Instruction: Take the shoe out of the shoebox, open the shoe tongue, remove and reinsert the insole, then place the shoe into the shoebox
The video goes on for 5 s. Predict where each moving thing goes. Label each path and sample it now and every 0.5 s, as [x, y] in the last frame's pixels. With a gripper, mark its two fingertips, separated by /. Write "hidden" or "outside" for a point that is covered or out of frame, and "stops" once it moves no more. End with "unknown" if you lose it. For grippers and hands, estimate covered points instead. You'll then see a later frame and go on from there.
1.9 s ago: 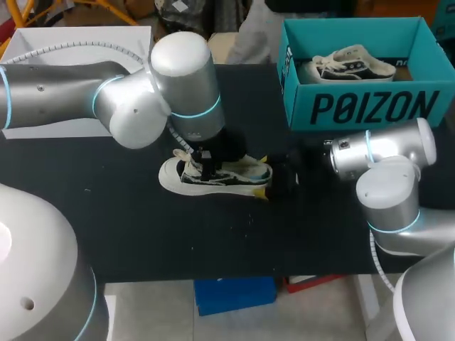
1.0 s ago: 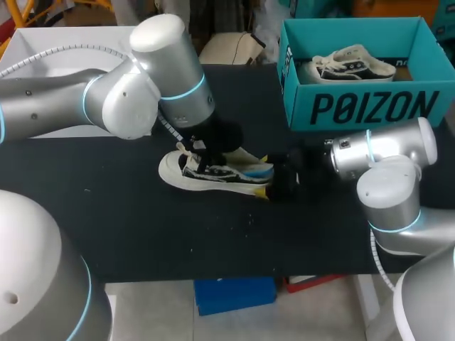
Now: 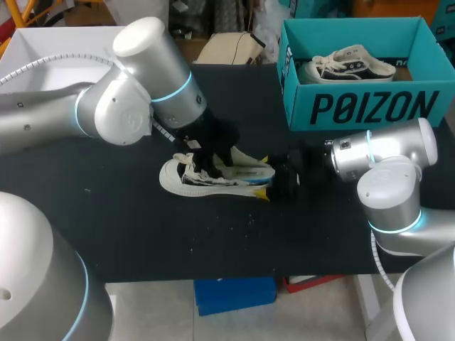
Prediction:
blue and white insole: [229, 175] [229, 174] [230, 174] [230, 173] [234, 172] [245, 166] [258, 151] [263, 144] [269, 128] [279, 111] [279, 96]
robot's left gripper: [230, 169]/[224, 184] [240, 171]/[235, 185] [244, 172]/[239, 186] [254, 169]/[250, 183] [254, 172]/[254, 174] [264, 166]/[264, 168] [276, 139]/[275, 141] [274, 136]/[273, 139] [274, 107]/[273, 109] [268, 80]/[267, 81] [269, 63]/[268, 65]

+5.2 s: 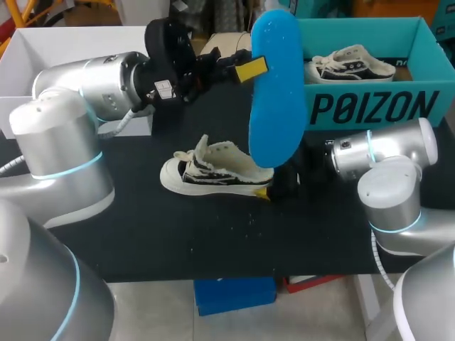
robot's right gripper: [254, 192]/[256, 169] [254, 194]/[256, 170] [268, 183]/[266, 157] [274, 171]/[269, 146] [263, 175]/[262, 147] [259, 175]/[258, 147] [255, 174]/[255, 146] [257, 173]/[261, 145] [259, 182]/[263, 153] [263, 186]/[266, 158] [264, 191]/[267, 164]

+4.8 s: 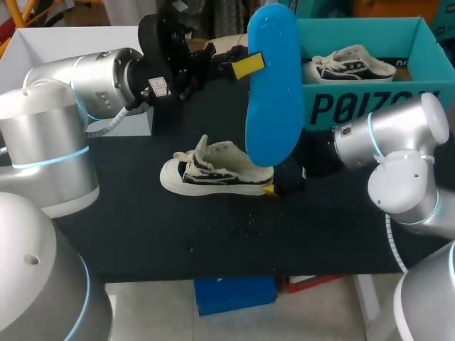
black and white sneaker: [215, 170] [215, 170] [215, 170] [215, 170] [215, 170] [215, 170] [215, 170] [216, 172] [231, 139] [238, 129] [237, 135]
robot's right gripper: [264, 189]/[267, 162] [265, 184]/[267, 156] [265, 165]/[261, 136] [249, 159]/[244, 132] [233, 165]/[230, 141] [224, 170]/[222, 147] [222, 170]/[221, 161] [221, 165]/[221, 165] [229, 139]/[230, 139] [251, 121]/[251, 121] [255, 124]/[255, 124]

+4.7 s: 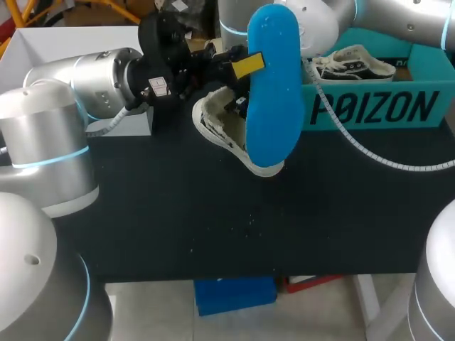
black and white sneaker: [239, 131] [236, 139] [232, 146] [232, 151] [232, 156] stops
blue and white insole: [274, 87] [274, 87] [274, 87] [274, 87] [274, 87] [274, 87] [274, 87] [274, 87] [282, 103] [286, 103] [282, 140]
robot's left gripper: [262, 56]/[261, 58] [262, 56]/[261, 58] [262, 56]/[261, 58] [262, 56]/[261, 58] [262, 56]/[261, 58] [262, 56]/[261, 58] [262, 56]/[261, 58] [262, 56]/[261, 58] [277, 83]/[276, 86] [291, 91]/[290, 94] [292, 139]/[291, 143]
robot's right gripper: [250, 124]/[250, 124] [257, 126]/[257, 126] [253, 146]/[253, 146] [243, 152]/[256, 152] [231, 130]/[266, 134] [240, 118]/[273, 128] [246, 118]/[272, 132] [261, 109]/[281, 131] [268, 107]/[284, 128] stops

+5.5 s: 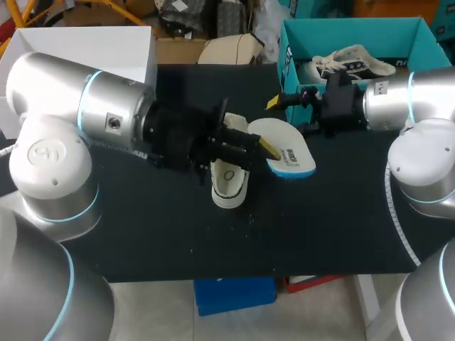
blue and white insole: [282, 148] [276, 153] [272, 163] [268, 171] [256, 169] [243, 159] [238, 152] stops
robot's left gripper: [279, 157]/[278, 160] [275, 169]/[275, 171] [267, 182]/[266, 184] [267, 200]/[266, 201] [247, 205]/[246, 206] [238, 186]/[238, 187] [232, 178]/[232, 179] stops
robot's right gripper: [268, 107]/[284, 129] [268, 107]/[284, 129] [268, 107]/[285, 129] [268, 107]/[285, 129] [268, 107]/[285, 129] [268, 107]/[285, 129] [268, 107]/[285, 129] [267, 111]/[277, 132] [271, 120]/[276, 138] [252, 133]/[259, 154] [240, 135]/[246, 150]

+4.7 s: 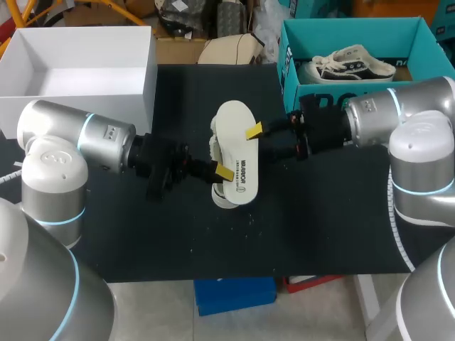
robot's left gripper: [232, 178]/[232, 179] [232, 178]/[232, 179] [233, 175]/[231, 179] [222, 162]/[200, 183] [232, 145]/[196, 168] [237, 147]/[195, 162] [249, 151]/[205, 162] [259, 155]/[215, 163] [258, 141]/[214, 149] [243, 112]/[201, 120] [240, 93]/[201, 100]
robot's right gripper: [245, 137]/[252, 158] [240, 135]/[245, 147] [243, 143]/[243, 144] stops

